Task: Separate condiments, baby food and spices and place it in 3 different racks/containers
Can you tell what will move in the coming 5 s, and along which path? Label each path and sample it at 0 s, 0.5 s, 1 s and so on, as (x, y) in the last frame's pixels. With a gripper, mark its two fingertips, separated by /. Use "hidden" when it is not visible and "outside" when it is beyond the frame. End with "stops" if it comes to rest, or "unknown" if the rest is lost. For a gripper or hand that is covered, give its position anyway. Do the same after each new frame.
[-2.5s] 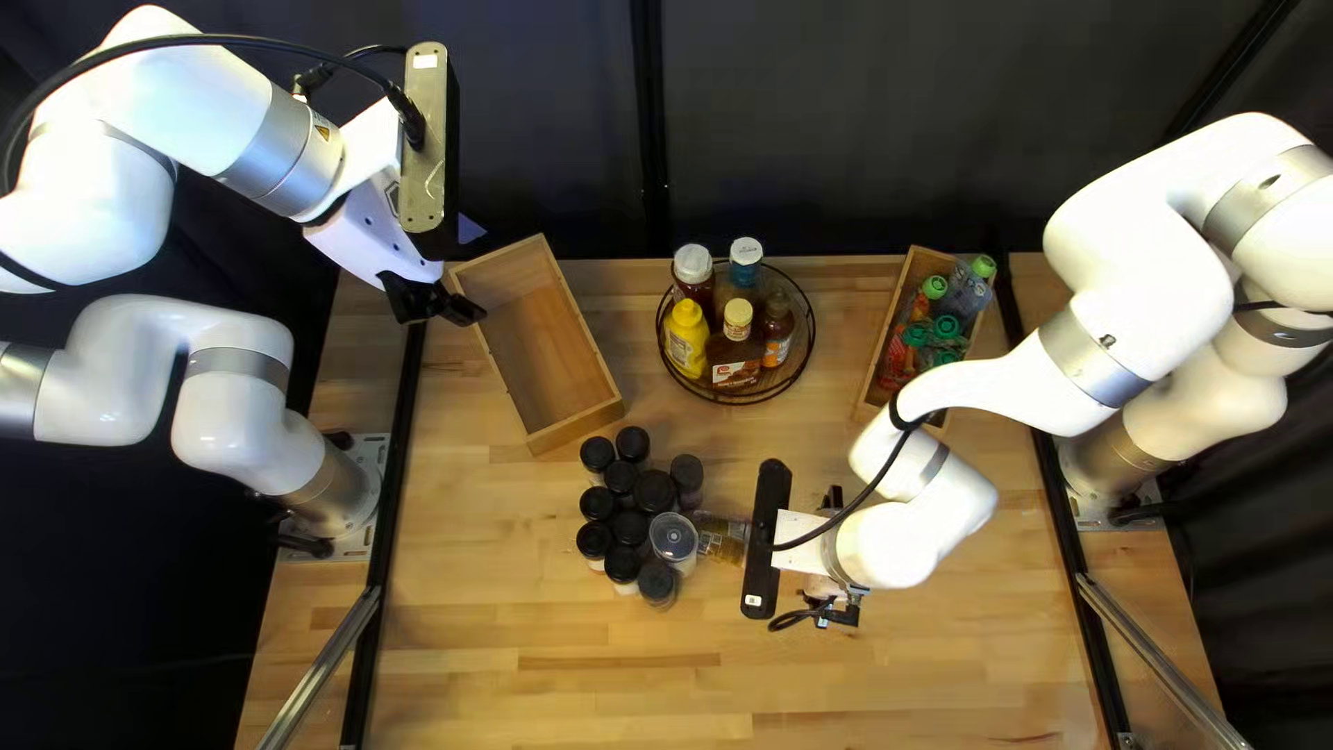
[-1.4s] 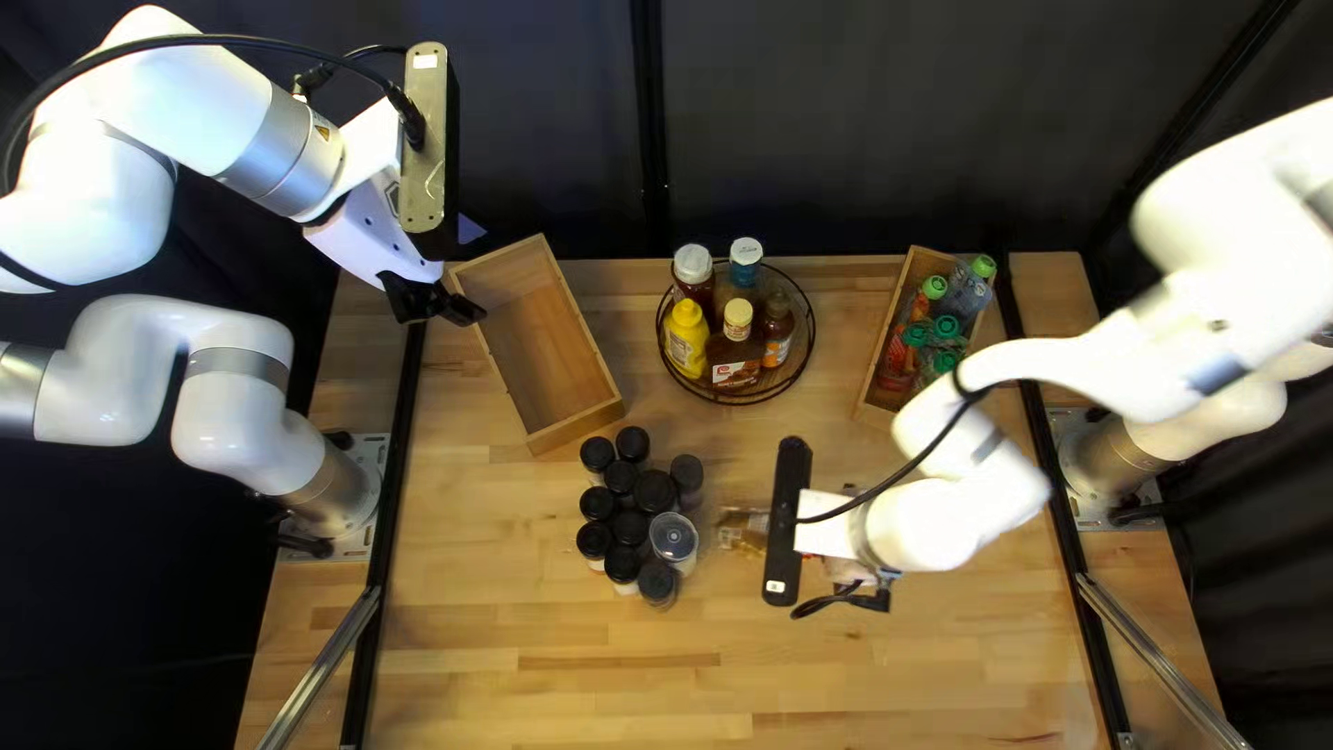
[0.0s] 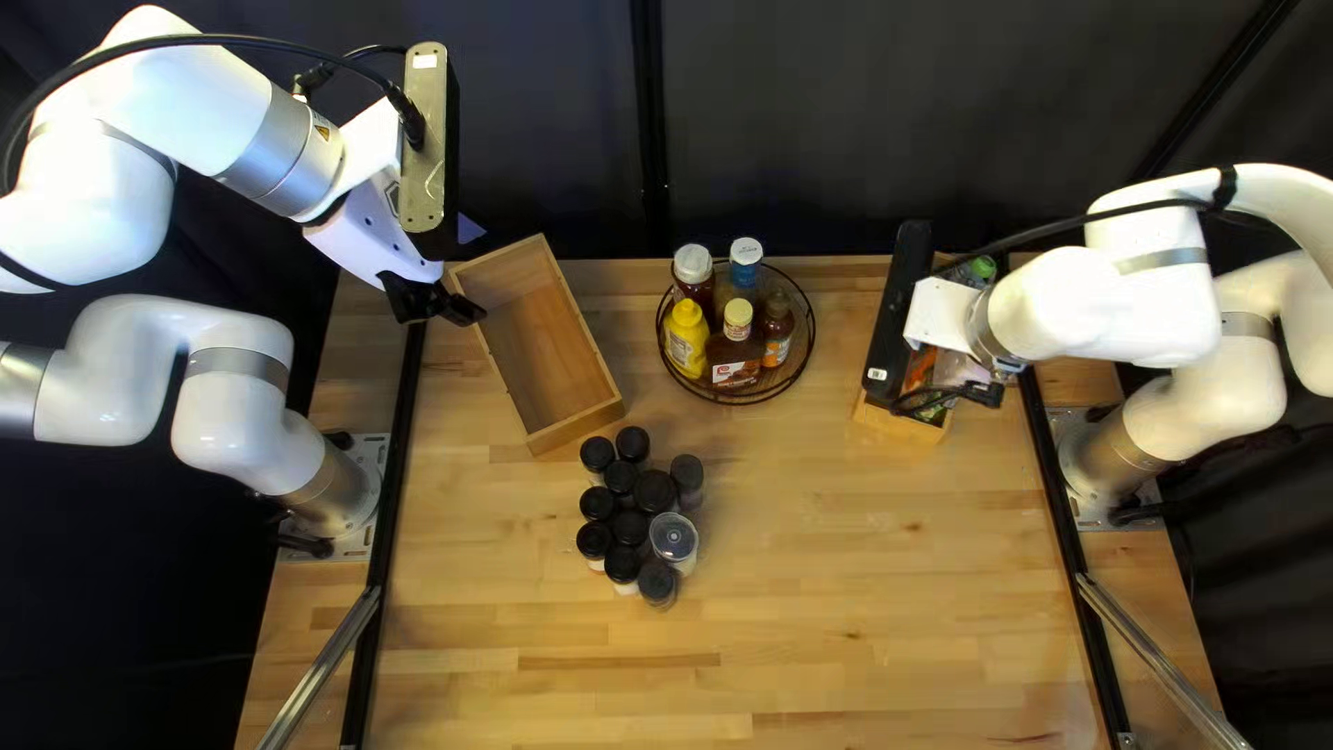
robot's right gripper: (935, 356)/(935, 356) (923, 358)/(923, 358) (915, 394)/(934, 326) (914, 388)/(923, 316) (911, 377)/(910, 304) (911, 377)/(910, 304) (916, 376)/(913, 302) stops

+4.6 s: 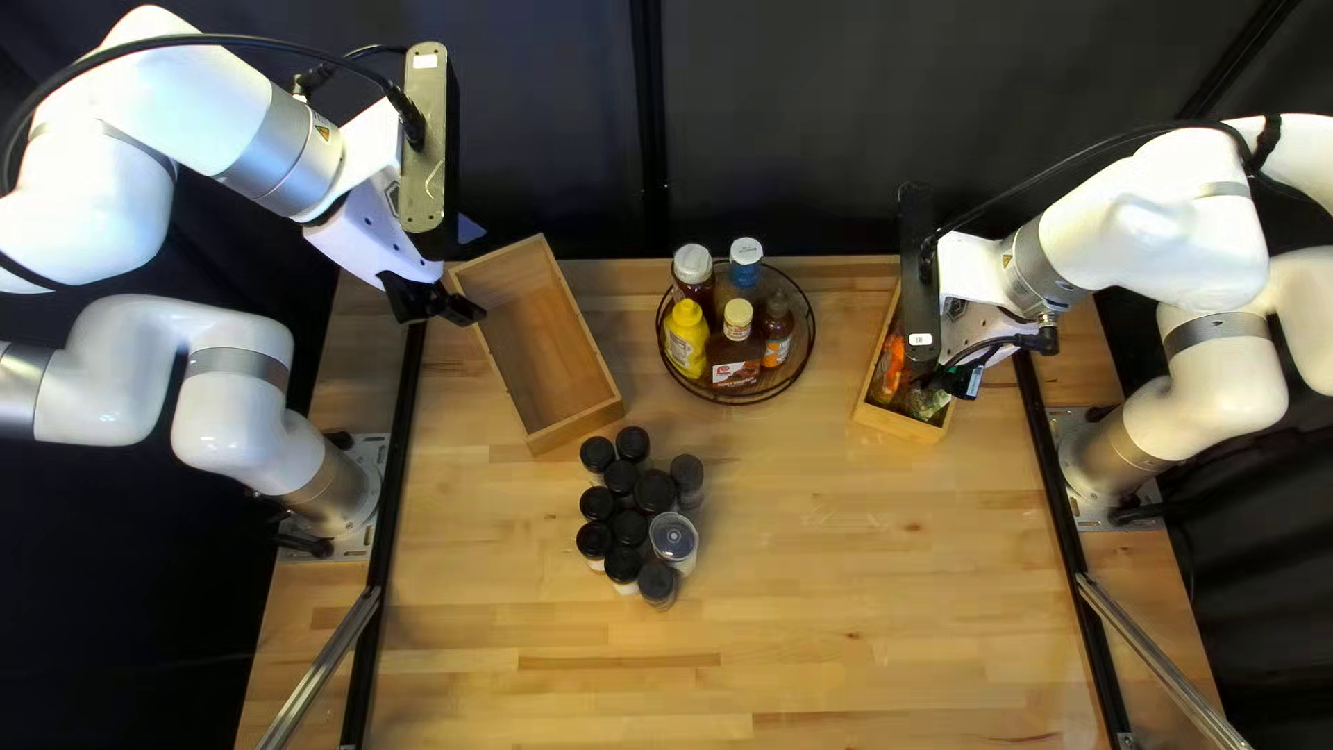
robot's left gripper: (471, 235)/(470, 314) (471, 235)/(470, 314) (471, 235)/(470, 314) (471, 235)/(470, 314) (503, 253)/(502, 331) (551, 354)/(526, 438) (612, 448)/(567, 529) (670, 480)/(617, 546) (697, 506)/(642, 563) (700, 508)/(646, 561) (673, 534)/(673, 534)

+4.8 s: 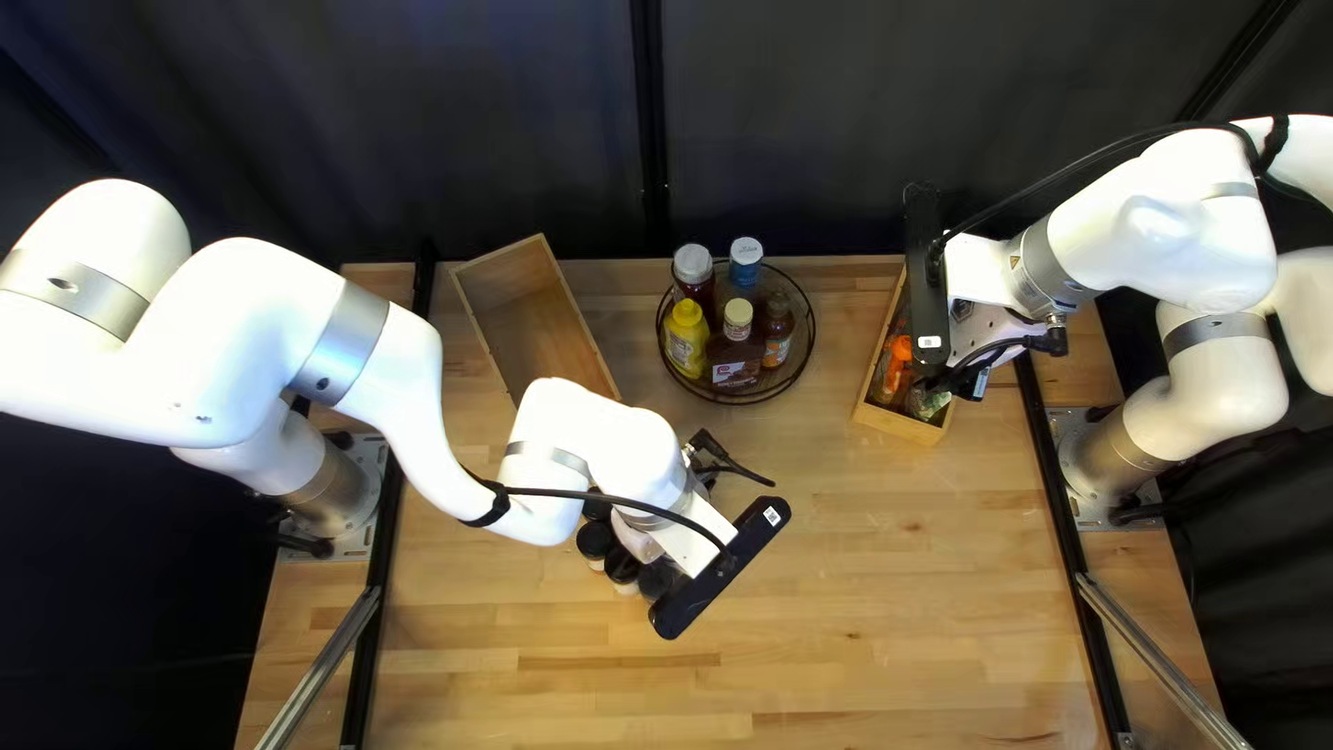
white bottle with clear cap: hidden hidden (666, 451) (676, 333) (696, 258) (706, 263) (711, 274) (715, 284) (717, 292) (723, 311) (728, 323)
brown barbecue sauce bottle: (733, 348) (733, 348) (733, 348) (733, 348) (733, 348) (733, 348) (733, 348) (733, 348) (733, 348) (738, 389) (739, 433)
glass bottle with blue neck: (744, 285) (744, 285) (744, 285) (744, 285) (744, 285) (744, 285) (745, 284) (746, 282) (746, 282) (744, 269) (734, 254)
robot's left gripper: (674, 532)/(669, 537) (675, 523)/(675, 523) (665, 425)/(665, 425) (677, 285)/(677, 285) (679, 220)/(679, 220) (699, 232)/(699, 232) (708, 243)/(708, 243) (708, 250)/(708, 250) (713, 255)/(713, 259) (708, 220)/(718, 286) (683, 224)/(688, 294)

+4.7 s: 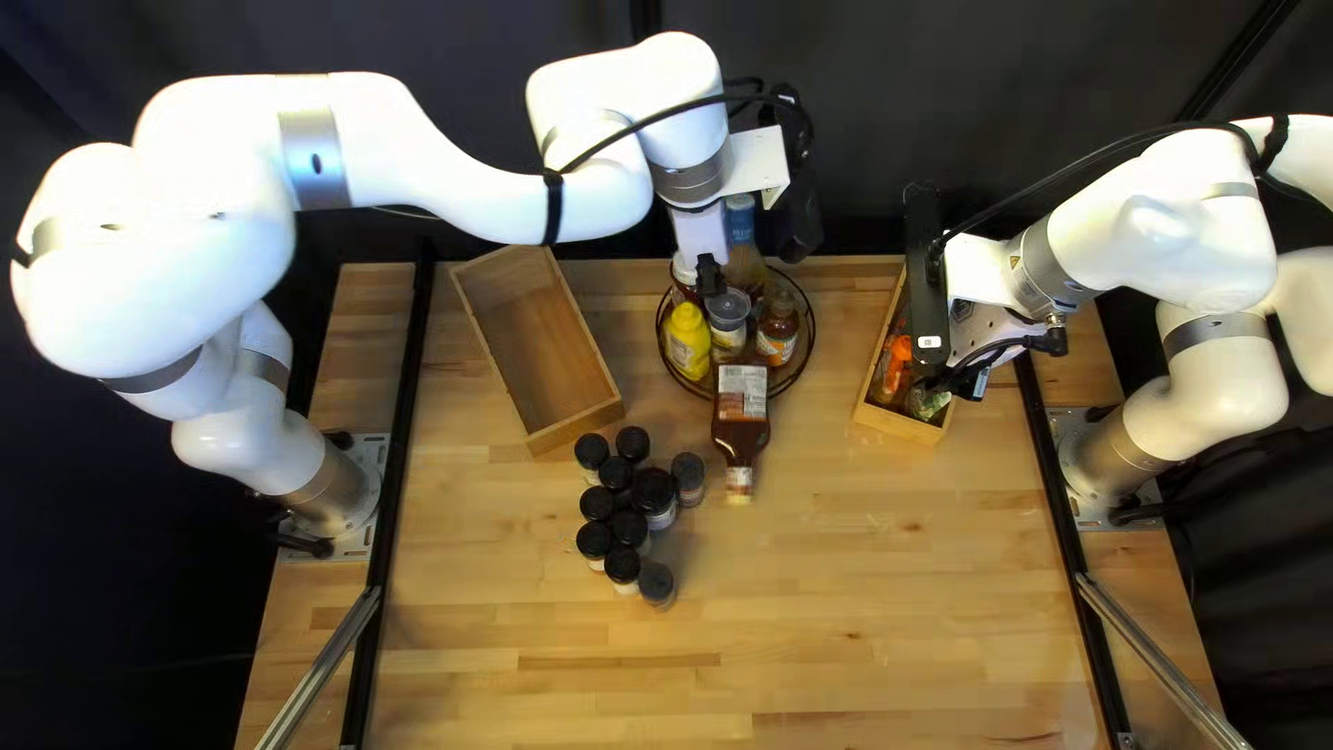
brown barbecue sauce bottle: (742, 423) (737, 440) (733, 457) (729, 471) (729, 473) (729, 473) (729, 473) (729, 473) (730, 465) (731, 451) (733, 437)
glass bottle with blue neck: (742, 254) (727, 254) (713, 254) (701, 255) (695, 261) stops
robot's left gripper: (702, 218)/(711, 286) (676, 254)/(674, 327) (688, 385)/(660, 461) (748, 475)/(693, 535) (774, 519)/(707, 555) (780, 535)/(713, 560) (777, 539)/(713, 560) (755, 541)/(724, 549) (741, 542)/(741, 542) (758, 520)/(758, 520) (756, 460)/(756, 460)

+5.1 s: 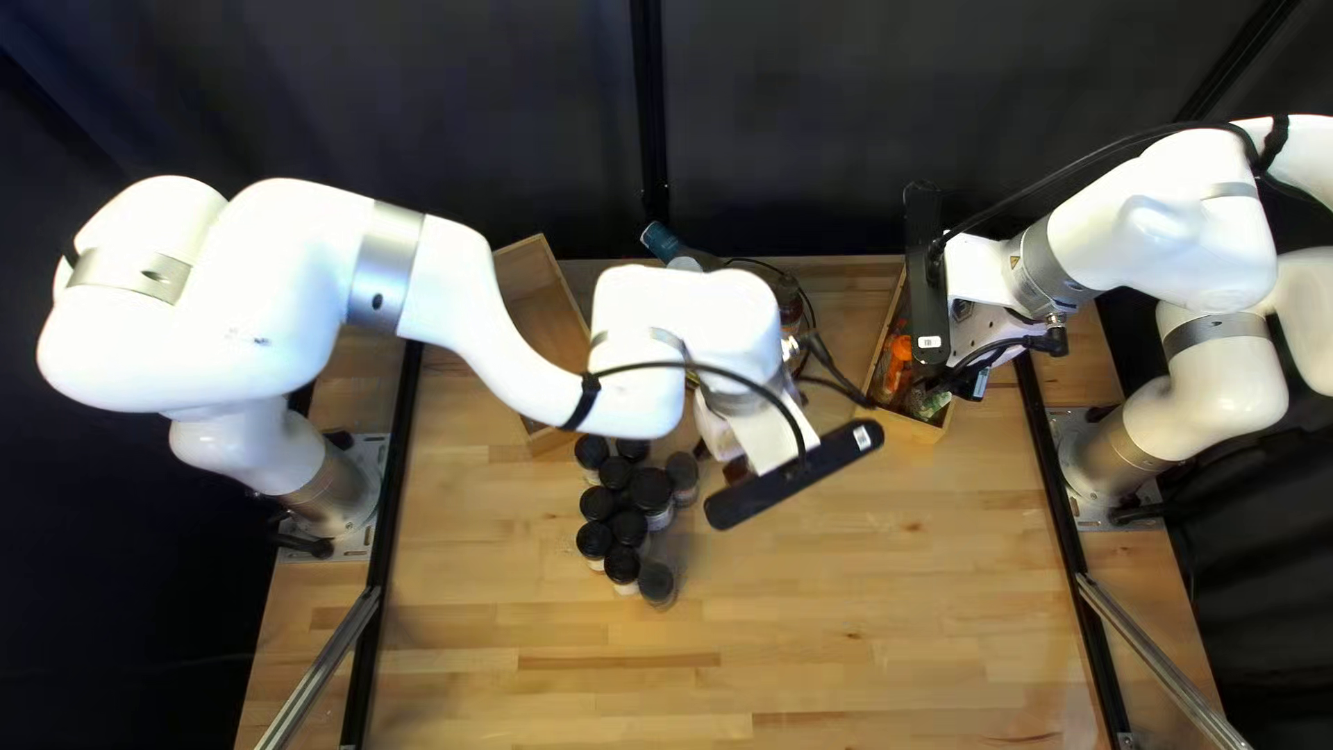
brown barbecue sauce bottle: (733, 433) (740, 390) (748, 346) stops
robot's left gripper: (753, 447)/(753, 447) (747, 384)/(747, 384) (754, 325)/(754, 325) (751, 312)/(751, 312) (767, 292)/(730, 337) (768, 286)/(724, 341) (708, 346)/(665, 407) (654, 411)/(648, 487) (644, 444)/(657, 515) (643, 455)/(663, 523) (654, 488)/(655, 490)

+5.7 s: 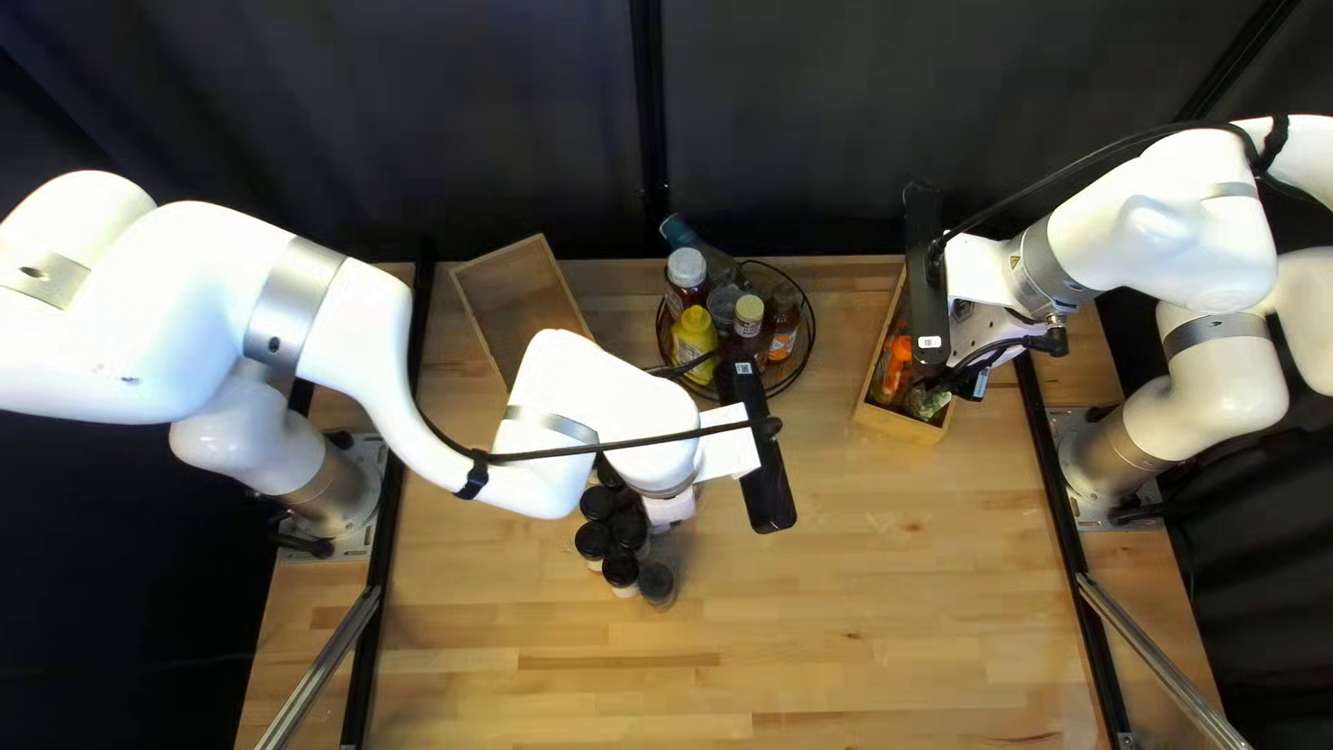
large black-lidded spice jar: hidden hidden hidden hidden (644, 467) (608, 412) (548, 321) (525, 296) (535, 297) stops
robot's left gripper: (658, 448)/(673, 513) (648, 448)/(665, 521) (641, 454)/(660, 521) (655, 495)/(655, 497) (661, 479)/(661, 479) (601, 372)/(602, 375) (539, 290)/(541, 296) (516, 272)/(516, 273) (523, 275)/(526, 279) (508, 251)/(545, 298) (510, 257)/(547, 307)

